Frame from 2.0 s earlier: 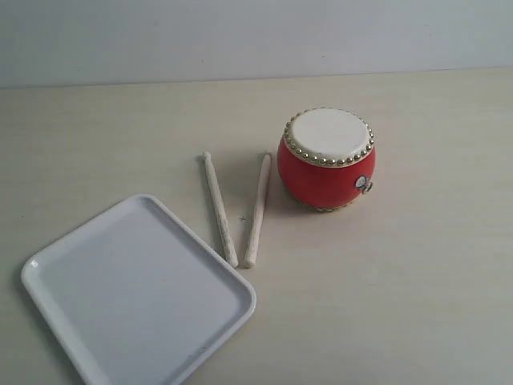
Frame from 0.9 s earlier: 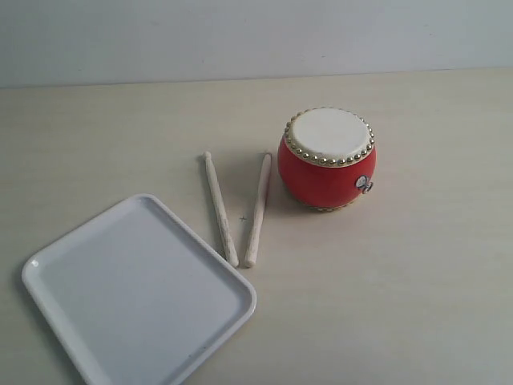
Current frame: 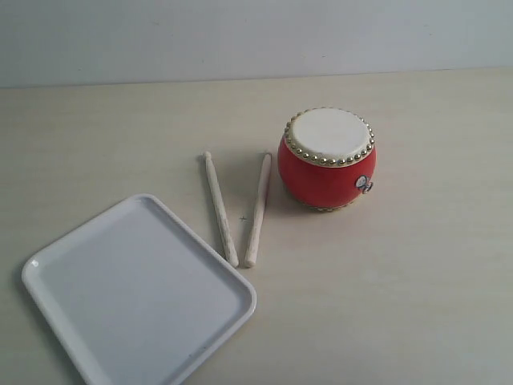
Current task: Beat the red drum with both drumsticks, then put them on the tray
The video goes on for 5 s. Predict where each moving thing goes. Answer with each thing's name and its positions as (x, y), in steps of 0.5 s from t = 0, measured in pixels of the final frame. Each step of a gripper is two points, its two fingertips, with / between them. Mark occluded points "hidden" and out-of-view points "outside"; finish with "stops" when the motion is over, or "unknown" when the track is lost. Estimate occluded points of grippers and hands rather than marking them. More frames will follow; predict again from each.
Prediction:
robot's left gripper: outside outside outside outside outside outside outside (70, 81)/(105, 74) (141, 126)/(193, 111) (192, 179)/(246, 168) (197, 203)/(248, 192)

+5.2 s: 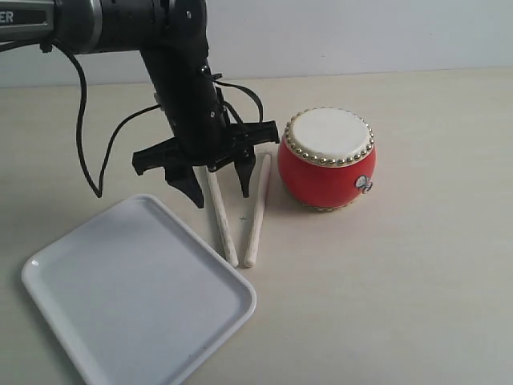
wooden drumstick: (220, 209) (220, 209) (220, 209) (220, 209) (219, 208) (216, 206) (198, 115) (67, 117) (0, 132) (19, 179) (28, 190)
robot's left gripper: (203, 204)/(248, 195) (198, 207)/(245, 201) (203, 227)/(248, 216) (203, 230)/(246, 219) (211, 229)/(243, 220) (215, 223)/(227, 220) (192, 136)/(207, 135) (52, 115)/(68, 115) outside (1, 244)/(17, 248) (6, 240)/(22, 245)

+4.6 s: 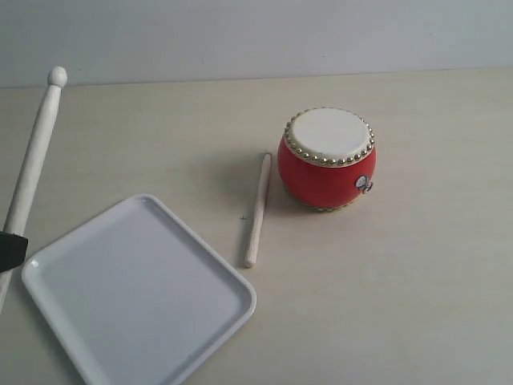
wooden drumstick: (26, 195) (28, 188) (28, 163) (29, 144) (35, 136) (38, 135) (35, 132) stops
robot's left gripper: (3, 246)/(20, 251) (6, 238)/(22, 244) (11, 206)/(27, 212) (15, 193)/(31, 199) (26, 184)/(42, 190) (27, 180)/(43, 186) stops
robot's right gripper: outside outside outside (379, 126)/(380, 126) (251, 217)/(251, 217) (238, 211)/(251, 211) (242, 221)/(257, 221) (245, 227)/(259, 227) (236, 223)/(270, 227) (243, 231)/(275, 235) (250, 231)/(267, 233)

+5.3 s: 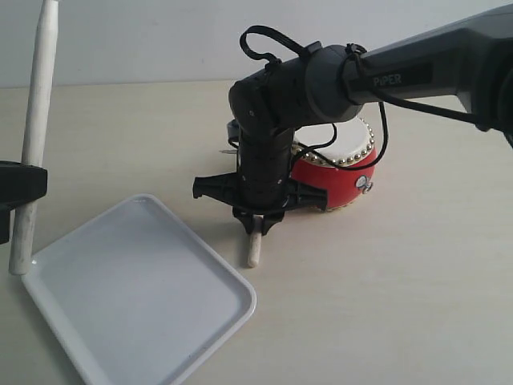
wooden drumstick: (34, 130) (75, 145) (225, 188) (234, 180) (236, 186) (243, 183) (250, 176) (243, 139) (224, 78) (245, 119) (253, 190)
wooden drumstick: (259, 209) (277, 117) (442, 181) (417, 203) (406, 145) (424, 127) (449, 119) (449, 137) (420, 170) (424, 120) (448, 129)
robot's left gripper: (26, 177)/(42, 182) (55, 174)/(70, 181) (207, 205)/(222, 211) (217, 198)/(230, 205) (217, 201)/(229, 210) (214, 206)/(226, 214) (227, 151)/(239, 160) (227, 203)/(236, 213) (199, 101)/(212, 109) (227, 157)/(239, 164) (233, 202)/(243, 209)
robot's right gripper: (252, 230)/(265, 232) (285, 144)/(300, 140) (461, 211)/(475, 205) (430, 231)/(444, 226) (420, 193)/(434, 188) (417, 217)/(429, 212) (466, 117)/(481, 112) (466, 157)/(481, 152) (426, 242)/(439, 239) (435, 155)/(449, 152) (456, 179)/(470, 175)

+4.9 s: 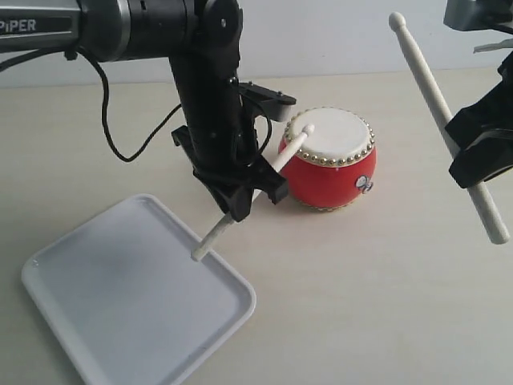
wooden drumstick: (253, 192) (254, 180) (255, 168) (251, 103) (251, 126) (252, 167) (206, 103) (131, 119) hidden hidden hidden
wooden drumstick: (449, 128) (445, 133) (441, 138) (415, 213) (445, 148) (452, 129) (384, 146) (281, 182) (233, 201) (184, 219) (157, 223)
robot's left gripper: (232, 211)/(243, 219) (232, 190)/(242, 198) (234, 216)/(244, 223) (226, 117)/(238, 125) (220, 156)/(231, 165) (227, 222)/(236, 230) (216, 84)/(228, 92) (60, 223)/(75, 228) outside outside outside
robot's right gripper: (456, 179)/(470, 175) (456, 179)/(470, 175) (457, 188)/(471, 184) (420, 249)/(433, 244) (437, 200)/(451, 195) (456, 191)/(471, 186) (410, 185)/(424, 182) (265, 275)/(277, 267) (211, 277)/(221, 267) (188, 272)/(197, 262) (185, 254)/(194, 244)

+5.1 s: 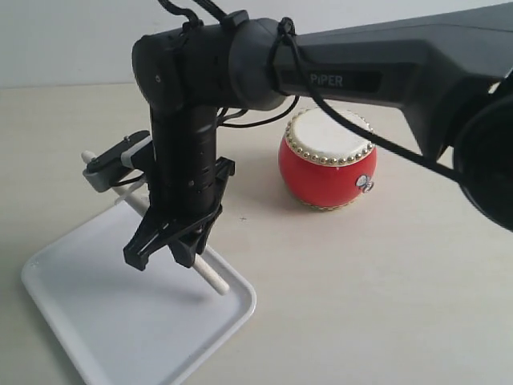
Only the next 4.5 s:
wooden drumstick: hidden hidden hidden hidden (0, 257) (34, 244) (74, 227) (87, 214) (97, 199) (101, 198)
wooden drumstick: (155, 222) (159, 232) (159, 232) (167, 249) (172, 260) stops
robot's left gripper: outside outside outside outside outside (21, 285)/(35, 288) (97, 282)/(107, 287) (111, 262)/(120, 268) (126, 254)/(134, 262) (130, 260)/(137, 269)
robot's right gripper: (185, 262)/(194, 252) (188, 270)/(197, 260) (188, 271)/(197, 261) (186, 273)/(199, 258) (182, 274)/(200, 256) (213, 230)/(232, 210) (167, 197)/(195, 183) (79, 204)/(120, 182) (66, 211)/(118, 179) (68, 224)/(117, 194)

